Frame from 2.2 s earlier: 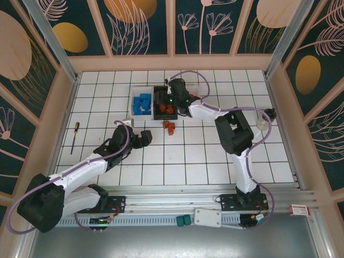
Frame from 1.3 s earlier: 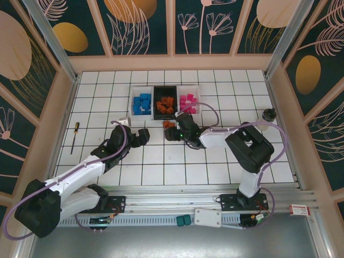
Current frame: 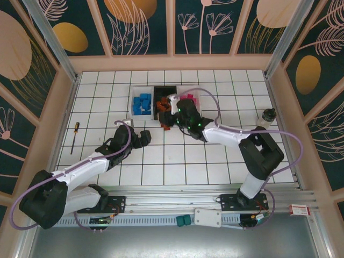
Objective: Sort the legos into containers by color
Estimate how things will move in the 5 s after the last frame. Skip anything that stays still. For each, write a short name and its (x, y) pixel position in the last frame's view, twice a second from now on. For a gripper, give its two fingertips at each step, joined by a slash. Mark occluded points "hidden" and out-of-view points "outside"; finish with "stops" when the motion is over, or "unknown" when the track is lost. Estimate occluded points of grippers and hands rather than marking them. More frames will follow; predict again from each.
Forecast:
orange lego brick: (167, 127) (167, 127) (167, 127) hidden hidden hidden hidden hidden hidden (170, 99) (170, 99)
robot's left gripper: (129, 137)/(147, 133) (129, 137)/(146, 133) (135, 137)/(149, 136) (156, 132)/(169, 132) (161, 128)/(172, 128) (164, 128)/(170, 127) (168, 114)/(173, 114) (165, 98)/(170, 97) (159, 97)/(171, 96) (152, 124)/(166, 122) (156, 125)/(171, 124)
robot's right gripper: (160, 115)/(163, 114) (157, 99)/(161, 99) (159, 98)/(169, 99) (187, 114)/(196, 116) (198, 112)/(207, 115) stops

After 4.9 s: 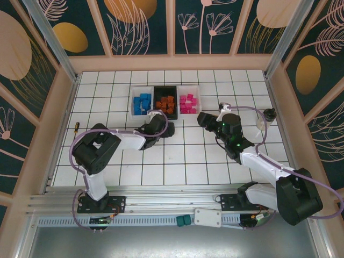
robot's left gripper: (155, 127)/(170, 126) (159, 123)/(169, 123) (160, 125)/(166, 125) (160, 100)/(169, 98) (145, 90)/(164, 86) (99, 102)/(119, 96) (87, 121)/(106, 116) (89, 123)/(108, 119) (87, 122)/(106, 116) stops
robot's right gripper: (200, 113)/(209, 116) (200, 113)/(209, 116) (200, 113)/(209, 116) (200, 114)/(210, 117) (201, 112)/(213, 115) (208, 110)/(224, 113) (218, 105)/(234, 111) (230, 108)/(248, 113) (237, 116)/(255, 120) (235, 115)/(253, 119) (239, 116)/(257, 121)

